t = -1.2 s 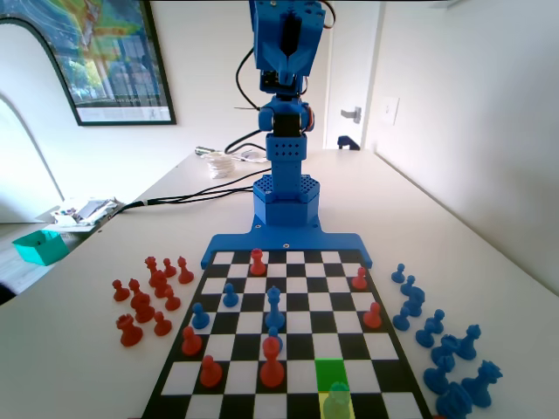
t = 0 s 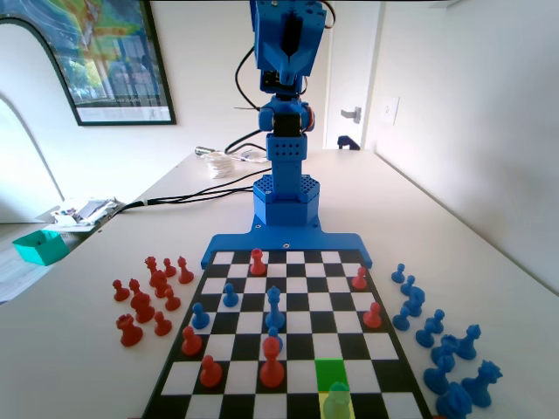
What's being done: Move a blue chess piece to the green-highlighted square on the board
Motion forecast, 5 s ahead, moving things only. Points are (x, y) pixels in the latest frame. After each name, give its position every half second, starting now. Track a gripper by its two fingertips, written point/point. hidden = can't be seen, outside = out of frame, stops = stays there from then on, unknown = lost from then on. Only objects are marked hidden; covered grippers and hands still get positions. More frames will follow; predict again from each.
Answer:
gripper: (279, 102)/(279, 102) (283, 97)/(283, 97) (287, 182)/(287, 182) (292, 286)/(302, 286) (314, 359)/(347, 358) outside/(354, 417) outside outside outside outside (320, 396)/(328, 394)

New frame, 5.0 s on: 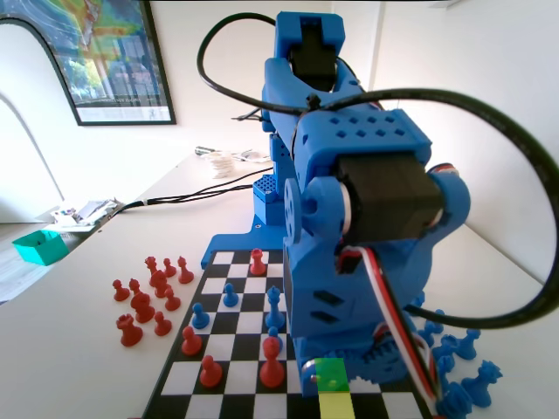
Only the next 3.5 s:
gripper: (320, 396)/(328, 394) (326, 395)/(345, 392) (330, 368)/(359, 362) (327, 206)/(327, 206) (299, 129)/(299, 129) (285, 131)/(285, 131) (278, 112)/(278, 112) (280, 106)/(280, 106)

